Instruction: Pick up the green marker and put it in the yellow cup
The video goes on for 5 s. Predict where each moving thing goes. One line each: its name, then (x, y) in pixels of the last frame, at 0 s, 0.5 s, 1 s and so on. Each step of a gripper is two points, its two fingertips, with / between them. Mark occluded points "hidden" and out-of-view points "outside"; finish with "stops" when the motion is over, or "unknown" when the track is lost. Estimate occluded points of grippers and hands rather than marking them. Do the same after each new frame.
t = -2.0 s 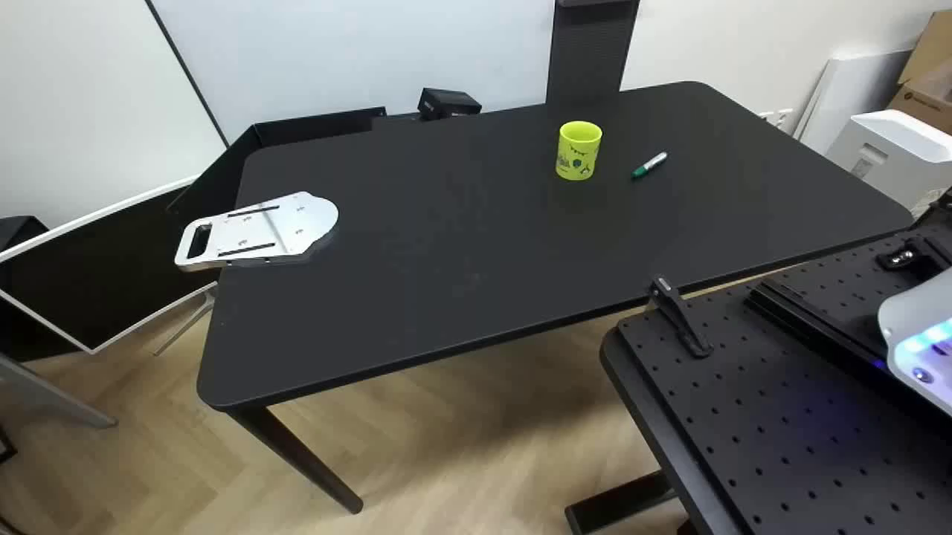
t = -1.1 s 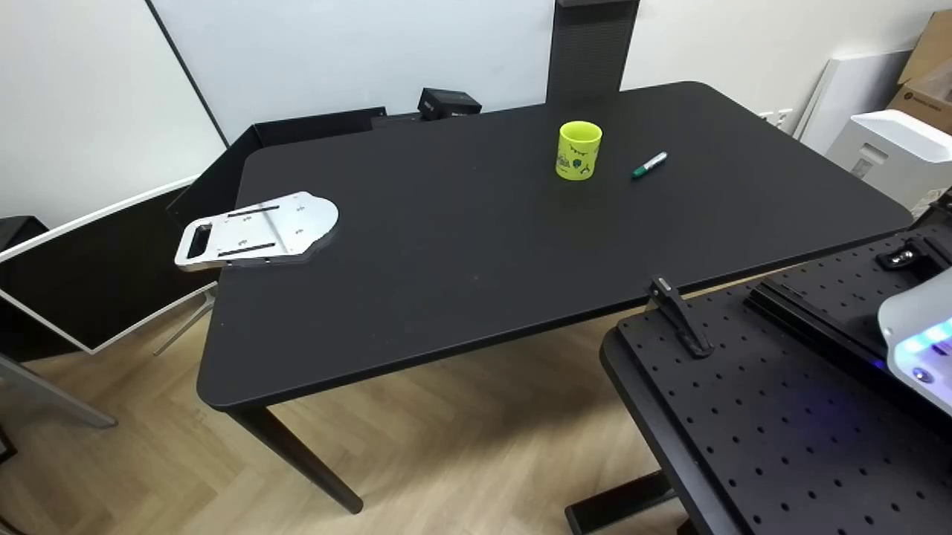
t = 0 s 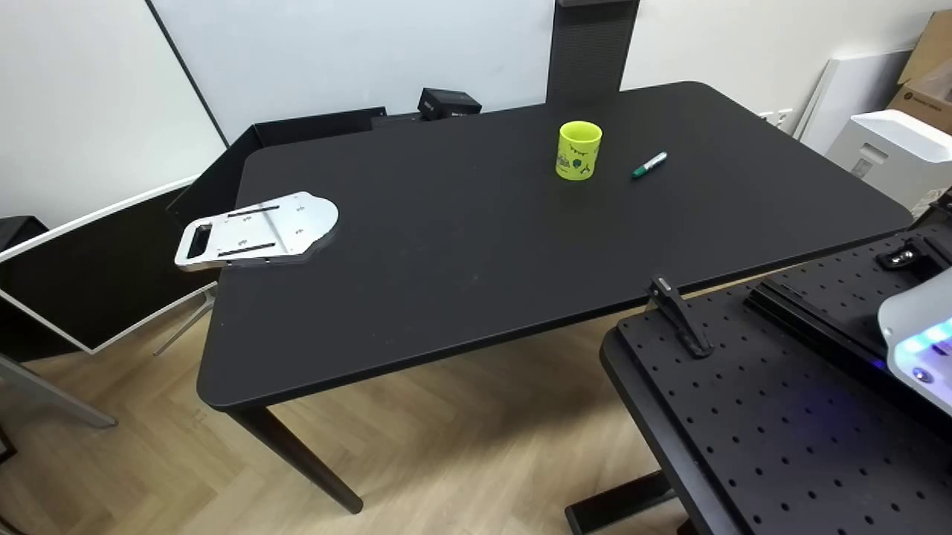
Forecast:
gripper: outside outside outside outside/(684, 6) outside outside (774, 3)/outside (740, 18)/(696, 2) (715, 33)/(676, 17) (703, 52)/(664, 37) (706, 79)/(666, 66)

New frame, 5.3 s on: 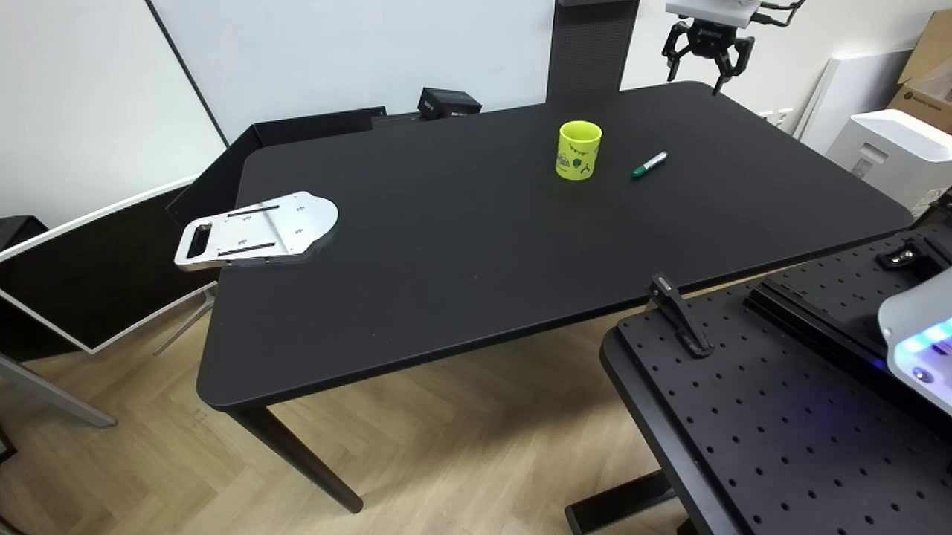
gripper: (713, 93)/(673, 80) (717, 102)/(676, 90) (717, 102)/(675, 90) (717, 102)/(675, 90) (714, 107)/(675, 94) (700, 121)/(663, 107) (684, 134)/(649, 118) (678, 148)/(645, 131) (676, 159)/(642, 143) (674, 168)/(640, 153) (669, 170)/(646, 160)

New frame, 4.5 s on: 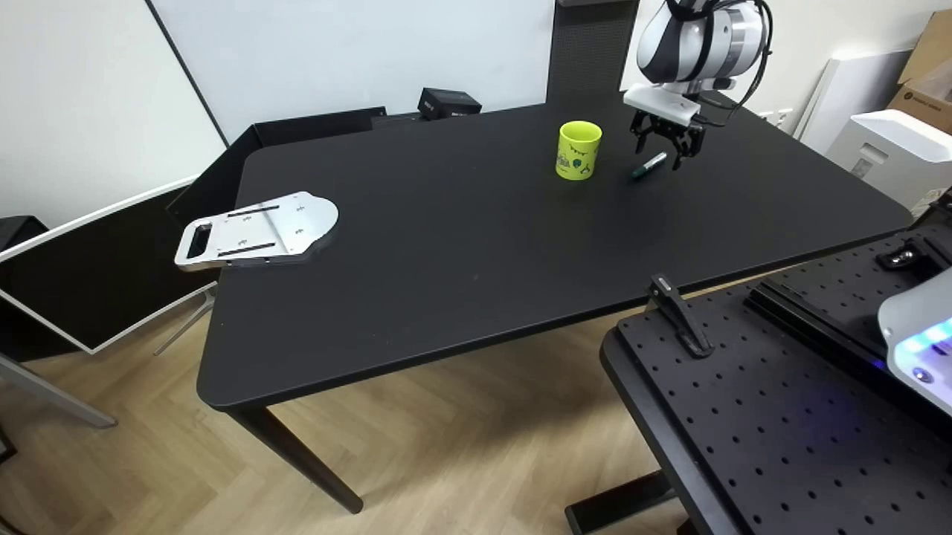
green and white marker: (649, 165) (649, 165) (650, 152) (651, 139) (642, 97) (633, 80) (618, 85) (601, 92) (585, 100) (584, 106) (585, 113)
gripper: (674, 168)/(641, 152) (670, 171)/(646, 160) (669, 157)/(661, 154) (665, 134)/(657, 131) (655, 81)/(645, 78) (644, 60)/(634, 57) (630, 62)/(620, 60) (610, 68)/(600, 65) (593, 75)/(583, 73) (588, 81)/(578, 79) (592, 88)/(582, 86)

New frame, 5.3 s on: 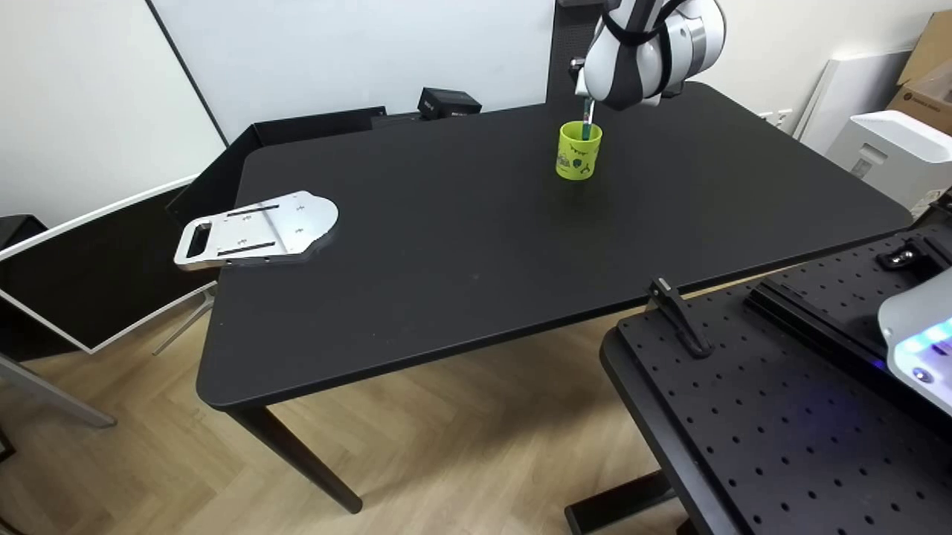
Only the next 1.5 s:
green and white marker: (589, 119) (590, 126) (589, 137) (583, 140)
gripper: (595, 94)/(585, 93) (596, 103)/(587, 101) (604, 113)/(586, 111) (619, 98)/(581, 90)

